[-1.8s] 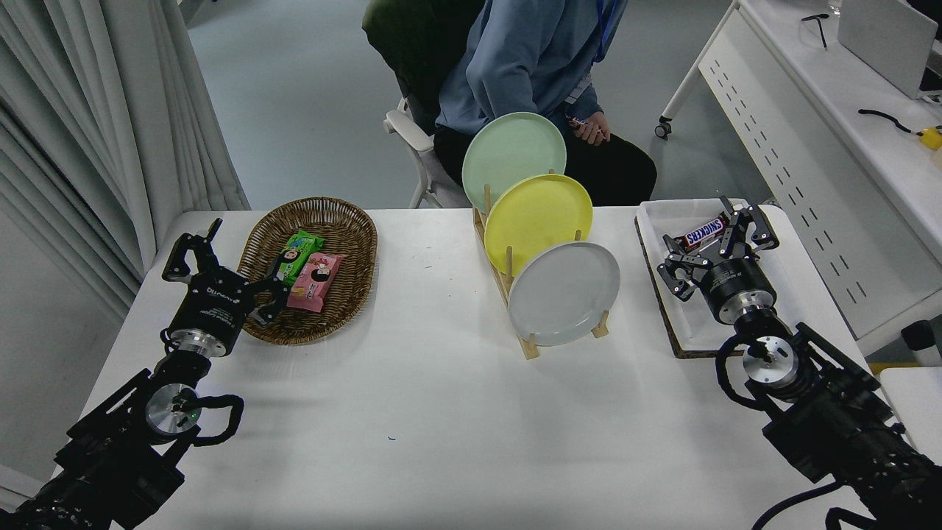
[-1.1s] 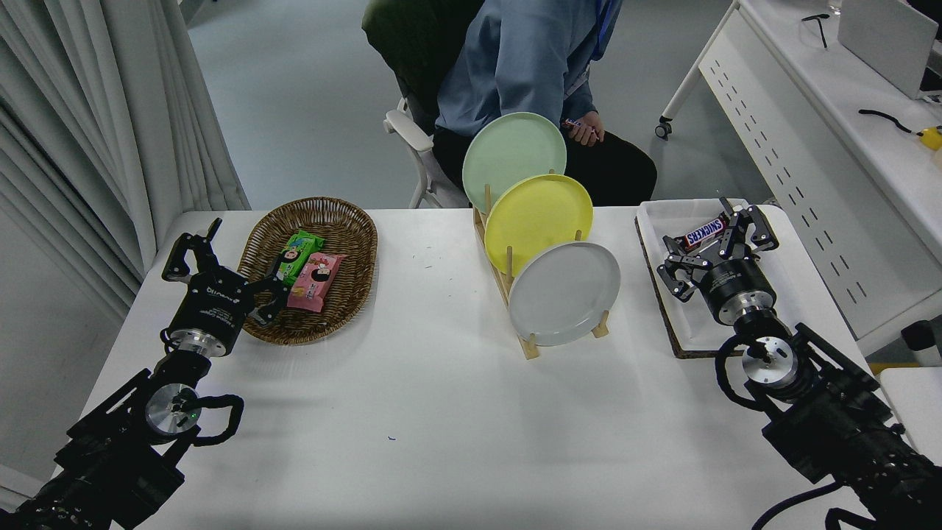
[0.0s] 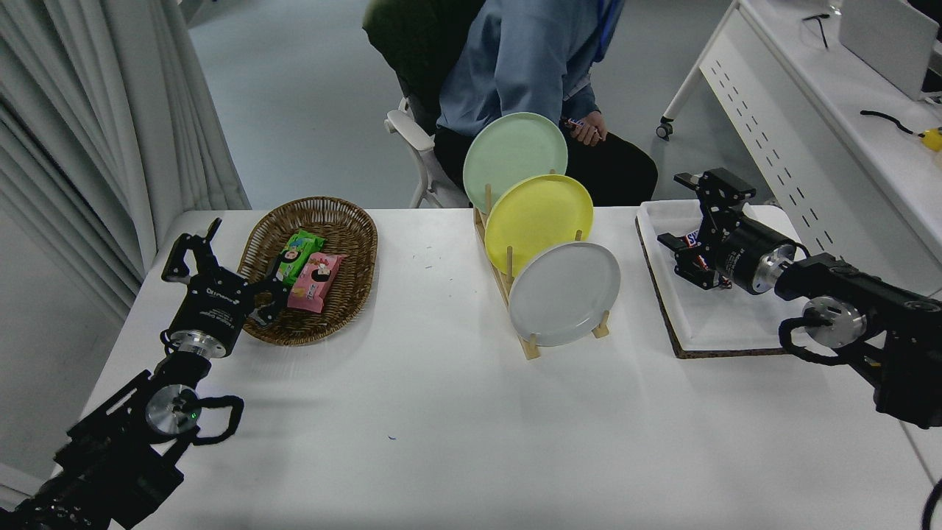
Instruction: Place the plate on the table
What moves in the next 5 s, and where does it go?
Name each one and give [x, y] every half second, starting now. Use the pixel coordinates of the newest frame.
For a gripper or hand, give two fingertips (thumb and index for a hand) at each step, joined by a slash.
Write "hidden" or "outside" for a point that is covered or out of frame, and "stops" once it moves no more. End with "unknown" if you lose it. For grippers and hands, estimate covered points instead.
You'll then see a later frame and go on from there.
robot's right gripper: [683, 173]/[667, 228] [646, 200]/[639, 258] [629, 209]/[618, 270] [603, 212]/[592, 273] [600, 198]/[592, 258] [588, 199]/[582, 243] [582, 201]/[577, 237] [579, 213]/[575, 245] [576, 221]/[573, 243] [571, 228]/[569, 245] [570, 233]/[568, 249]

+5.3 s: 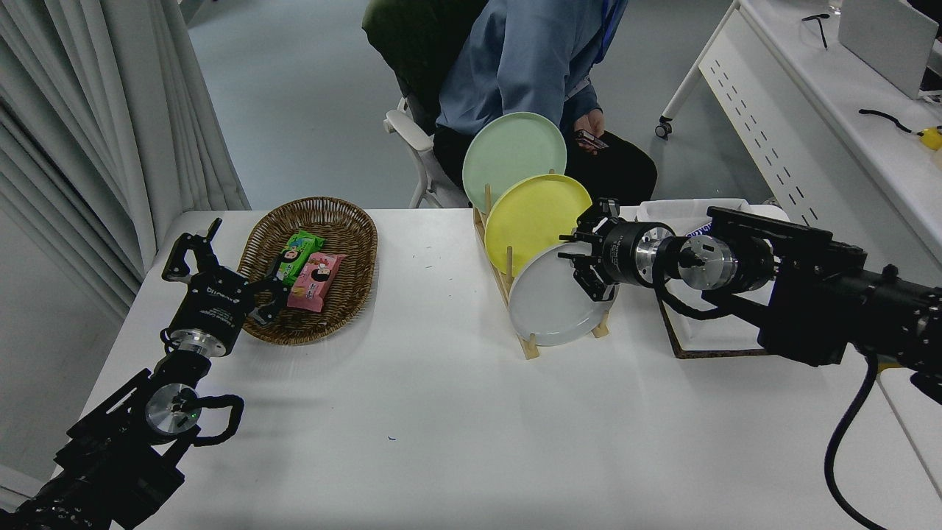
grey plate: [564, 293] [564, 293] [563, 293] [562, 292] [562, 283] [574, 253] [580, 223] [578, 192] [532, 202] [474, 279] [437, 361]
brown Snickers bar: [590, 140] [592, 143] [595, 127] [584, 106] [597, 127] [588, 137] [595, 150] hidden hidden [560, 109] [568, 99]
person's hand: [593, 134]/[586, 146] [596, 137]/[584, 147] [592, 121]/[584, 133] [586, 106]/[580, 119] [593, 118]/[596, 133] [587, 128]/[580, 140] [593, 135]/[583, 145] [589, 124]/[578, 132] [575, 114]/[566, 124] [564, 106]/[559, 119] [569, 97]/[563, 111]
robot's right gripper: [569, 234]/[568, 247] [569, 230]/[568, 242] [574, 227]/[573, 239] [575, 232]/[575, 235] [583, 226]/[583, 229] [595, 194]/[595, 194] [611, 155]/[611, 155] [617, 119]/[617, 119] [565, 141]/[565, 141] [517, 223]/[517, 223] [493, 324]/[493, 324]

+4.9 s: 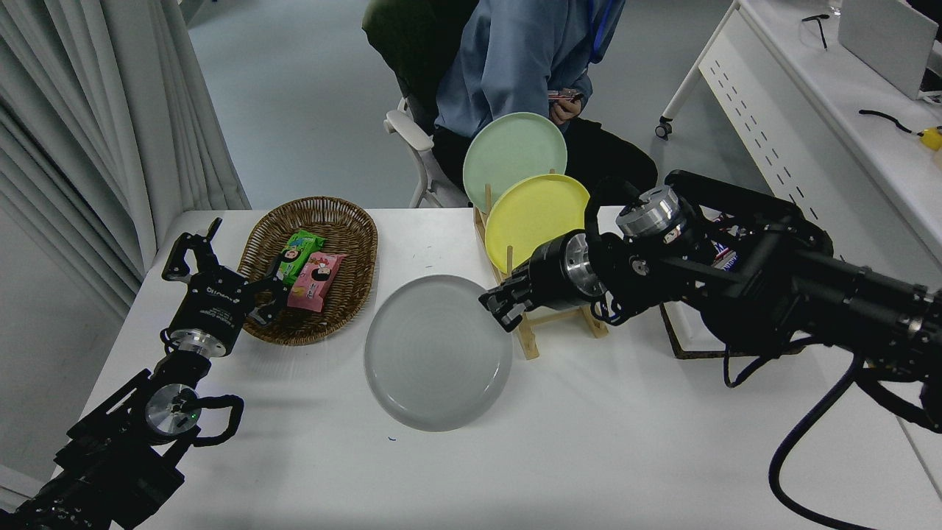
grey plate: [439, 352] [433, 396] [427, 413] [437, 421] [447, 419] [449, 422] [446, 425] stops
brown Snickers bar: [564, 97] [584, 109] [577, 110] [570, 114] [577, 115] [587, 117] [579, 132] [567, 132] stops
person's hand: [565, 96]/[559, 110] [586, 102]/[575, 115] [581, 104]/[571, 118] [576, 105]/[575, 127] [580, 107]/[571, 124] [586, 115]/[577, 133] [579, 126]/[574, 141] [570, 124]/[566, 137] [575, 116]/[568, 131] [581, 121]/[575, 136] [586, 120]/[579, 134]
robot's right gripper: [494, 304]/[494, 304] [492, 360]/[492, 360] [486, 382]/[486, 382] [500, 401]/[500, 401] [508, 401]/[508, 401] [509, 403]/[509, 403] [513, 407]/[507, 409] [535, 397]/[490, 414] [488, 362]/[446, 391] [451, 270]/[421, 322] [439, 168]/[416, 235]

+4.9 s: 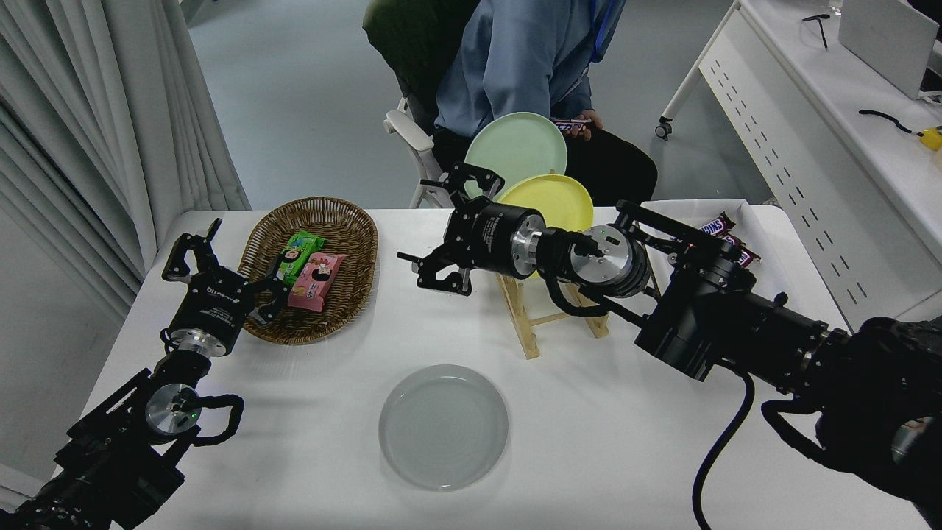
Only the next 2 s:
brown Snickers bar: [570, 125] hidden [575, 134] [585, 140] [584, 138]
robot's right gripper: [432, 178]/[408, 244] [556, 77]/[517, 139] [681, 151]/[630, 193] [724, 192]/[667, 223] [734, 201]/[675, 228]

